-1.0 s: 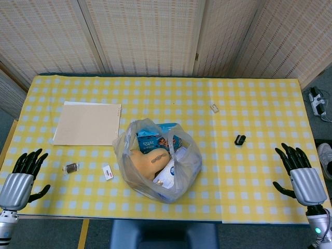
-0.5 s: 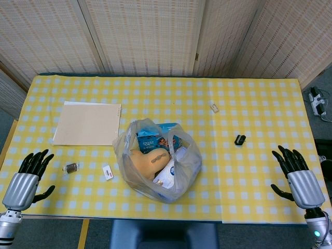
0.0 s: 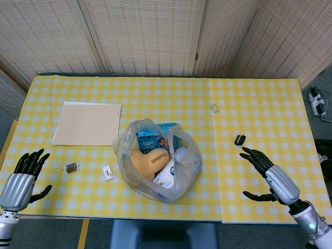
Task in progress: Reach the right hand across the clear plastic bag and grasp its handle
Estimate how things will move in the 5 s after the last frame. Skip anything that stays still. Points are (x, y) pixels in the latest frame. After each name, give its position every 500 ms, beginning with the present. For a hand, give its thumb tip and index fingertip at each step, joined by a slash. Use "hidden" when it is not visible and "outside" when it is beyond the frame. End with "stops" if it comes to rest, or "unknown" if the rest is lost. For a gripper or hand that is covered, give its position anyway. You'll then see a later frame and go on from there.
left robot hand: (51, 186)/(49, 154) (48, 185)/(45, 153) (44, 184)/(39, 151) (41, 183)/(35, 151) (39, 183)/(32, 150) (36, 183)/(28, 149) (34, 184)/(24, 150) (32, 186)/(22, 151) (30, 186)/(20, 152) (28, 187)/(18, 152) (28, 186)/(17, 151)
right robot hand: (243, 192)/(240, 154) (224, 203)/(214, 155) (203, 203)/(189, 155) (191, 198)/(180, 153) (179, 194)/(168, 151) (163, 189)/(150, 146) (145, 187)/(131, 145) (134, 182)/(122, 139) (123, 176)/(112, 134) (112, 172)/(102, 134) (109, 160)/(102, 139)

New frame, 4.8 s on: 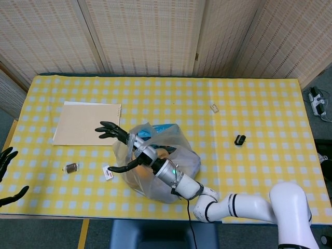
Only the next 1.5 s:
clear plastic bag with items: (158, 162) (158, 161) (151, 157) (144, 153)
left robot hand: (28, 186)/(18, 151) (28, 186)/(17, 151) (31, 187)/(21, 152) (34, 188)/(26, 153)
right robot hand: (108, 168)/(99, 136) (110, 148)/(107, 143) (112, 133)/(115, 139) (113, 119)/(122, 135)

